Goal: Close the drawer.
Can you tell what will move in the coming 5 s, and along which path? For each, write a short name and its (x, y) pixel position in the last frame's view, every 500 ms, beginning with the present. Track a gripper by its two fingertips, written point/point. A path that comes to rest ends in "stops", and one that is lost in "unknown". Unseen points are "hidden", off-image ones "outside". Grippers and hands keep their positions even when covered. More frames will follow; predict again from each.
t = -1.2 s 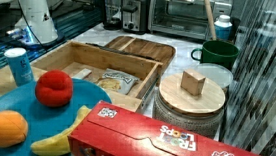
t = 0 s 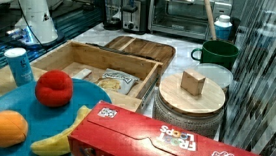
wooden drawer with black handle: (100, 74) (100, 74) (100, 74) (100, 74) (96, 77) (91, 82) (81, 92) (69, 103) (63, 109) (60, 112) (60, 112)
white chip bag: (116, 82) (116, 82) (116, 82) (116, 82) (112, 85) (109, 88) hidden hidden hidden hidden hidden
small white box: (82, 77) (82, 77) (82, 77) (82, 77) (78, 80) (74, 82) hidden hidden hidden hidden hidden
black robot gripper: outside outside outside (132, 47)/(133, 46) (125, 53)/(127, 52) (118, 61)/(120, 60) (112, 69)/(114, 69) (102, 78)/(104, 77) (96, 83)/(98, 82) (93, 86)/(95, 85) (94, 86)/(96, 86)

